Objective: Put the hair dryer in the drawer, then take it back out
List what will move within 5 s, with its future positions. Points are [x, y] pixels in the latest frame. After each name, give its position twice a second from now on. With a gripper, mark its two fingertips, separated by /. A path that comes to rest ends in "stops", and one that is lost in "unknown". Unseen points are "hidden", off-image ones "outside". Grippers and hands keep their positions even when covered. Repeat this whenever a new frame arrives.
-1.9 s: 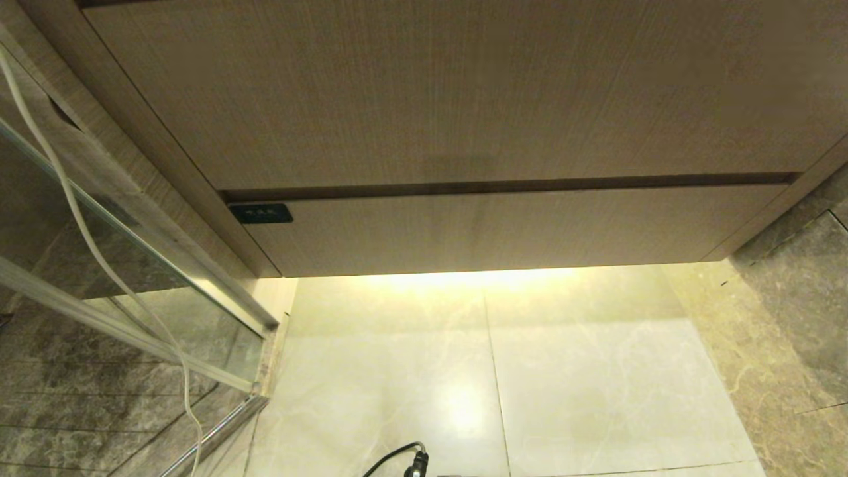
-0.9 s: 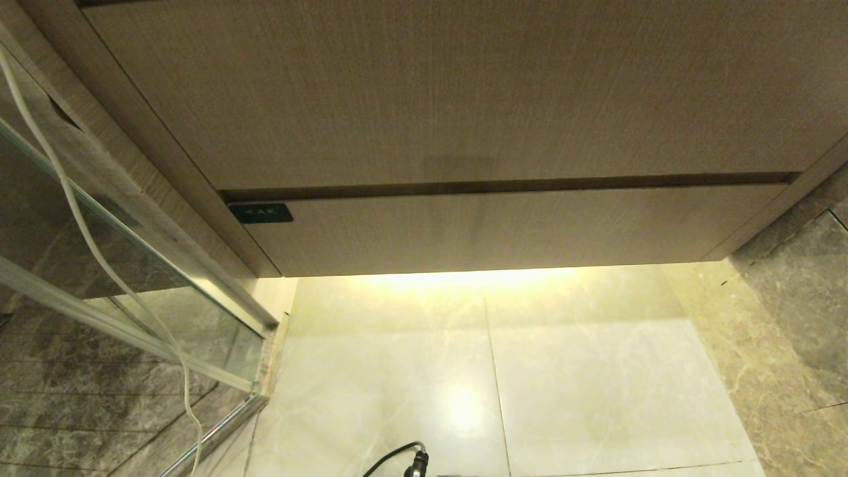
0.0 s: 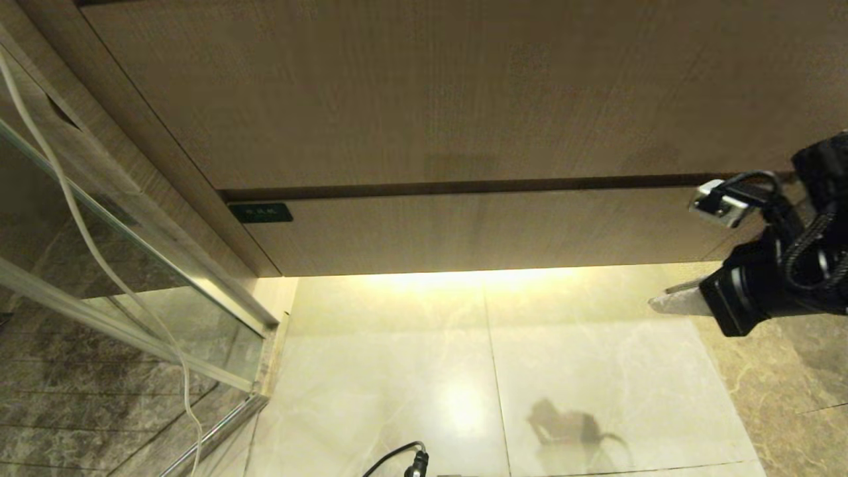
wooden drawer: [501, 219] [501, 219] [501, 219] [501, 219] [501, 219] [501, 219] [501, 219] [501, 219] [502, 234] [504, 255] [505, 261]
robot's right gripper: [650, 303]/[666, 291] [607, 316]/[616, 267] [599, 288]/[603, 232] [583, 258]/[598, 202] [579, 250]/[593, 194] [573, 238]/[590, 183] [568, 234]/[585, 180] [565, 246]/[580, 195] [580, 280]/[590, 229] [594, 301]/[601, 249] [610, 309]/[619, 253]

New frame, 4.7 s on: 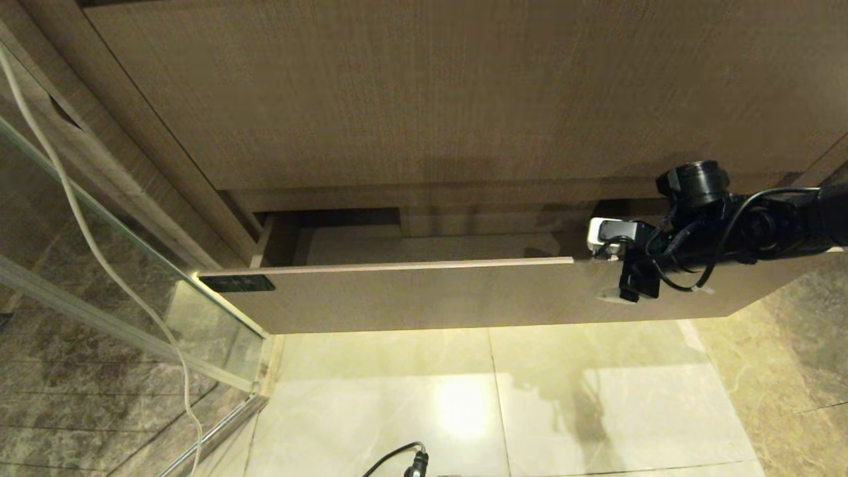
wooden drawer: [505, 260] [505, 262] [507, 272] [508, 283] [511, 299] [514, 317] [516, 331] [517, 338] [517, 338] [517, 338] [517, 346]
robot's right gripper: [597, 302]/[604, 249] [616, 305]/[632, 250] [648, 307]/[691, 267] [751, 331]/[795, 313] outside outside stops

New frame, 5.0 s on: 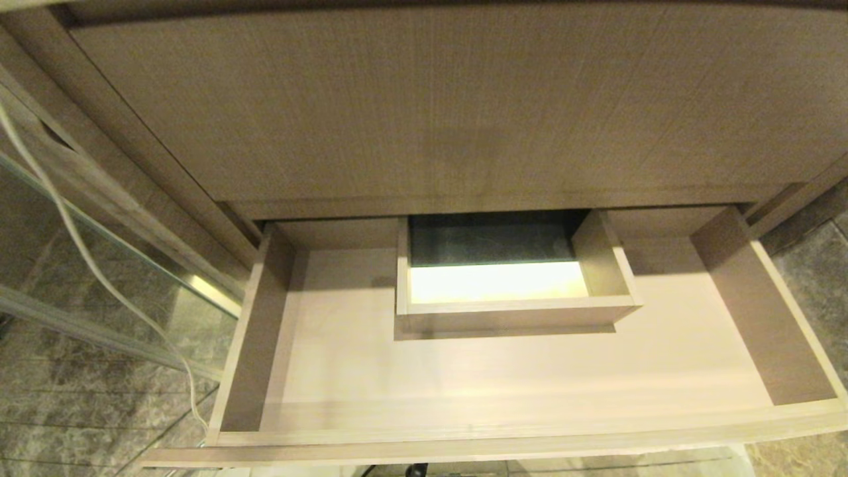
wooden drawer: [517, 346] [506, 355] [502, 363] [498, 369] [494, 374] [494, 383] [496, 400] [499, 432] [501, 455] [502, 460] [503, 466]
white hair dryer: hidden [753, 3] [729, 29] [706, 65] [688, 96] [685, 112] [698, 126] [720, 154] [741, 179] [751, 196] [762, 212]

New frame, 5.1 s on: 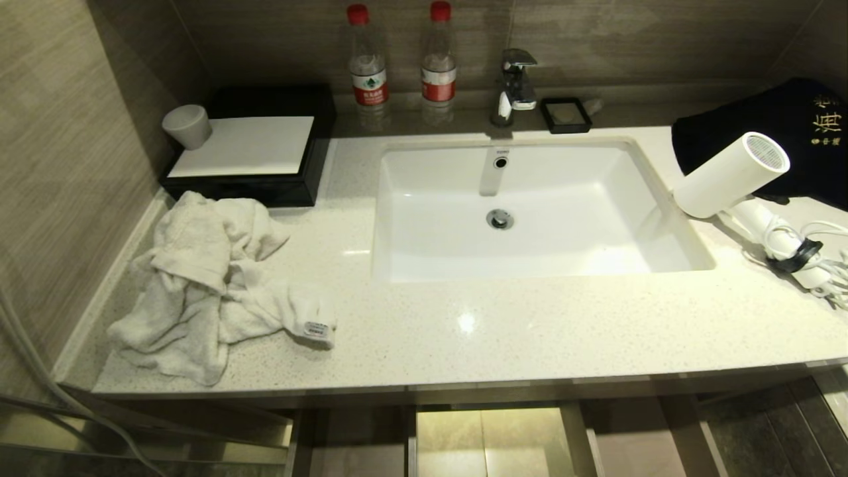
white hair dryer: [763, 215] [777, 234] [787, 248] [787, 249] [787, 249] [787, 249] [787, 249] [787, 249] [785, 247] [790, 238] [814, 221]
robot's right gripper: outside outside outside outside outside [824, 270]/[826, 270] [776, 249]/[807, 236] [747, 266]/[789, 245] [729, 258]/[773, 237] [742, 252]/[759, 244] [770, 230]/[790, 221]

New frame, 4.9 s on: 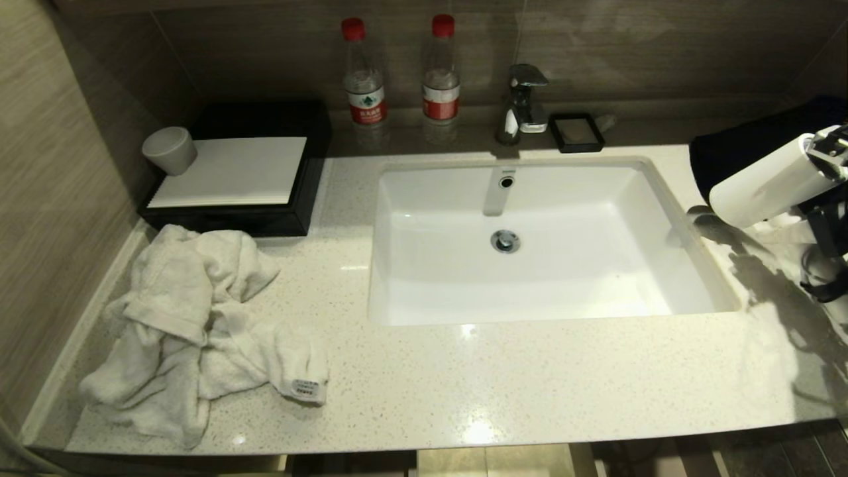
wooden drawer: [506, 473] [506, 473] [506, 471] [501, 459] [498, 443] [495, 413] [494, 390] [496, 383] [500, 377] [505, 370] [510, 363]
white hair dryer: [804, 223] [838, 218] [845, 248] [845, 273] [845, 293] [844, 300] [844, 315] [844, 329] [843, 331] [842, 336] [842, 342]
robot's right gripper: [759, 238]/[777, 229] [808, 241]/[832, 231] [838, 291]/outside outside outside outside outside outside outside outside outside

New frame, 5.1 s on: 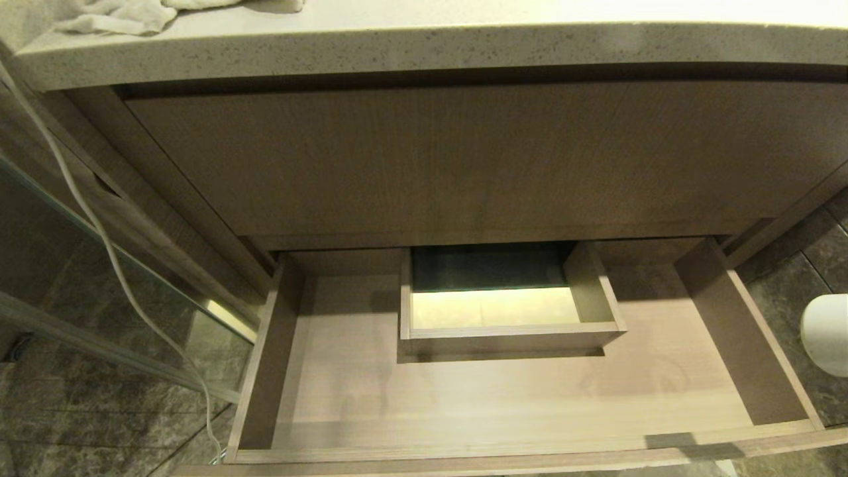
white hair dryer: [841, 343] [840, 341] [839, 338] [825, 295] [794, 261] [757, 269] [736, 287] [716, 289] [699, 301] stops
robot's right gripper: outside outside outside [810, 331]/[836, 320] [750, 264]/[772, 255] [713, 280]/[727, 267] [698, 298]/[711, 286] [684, 296]/[696, 286] [670, 302]/[686, 286] [690, 292]/[721, 270] [739, 284]/[788, 268]

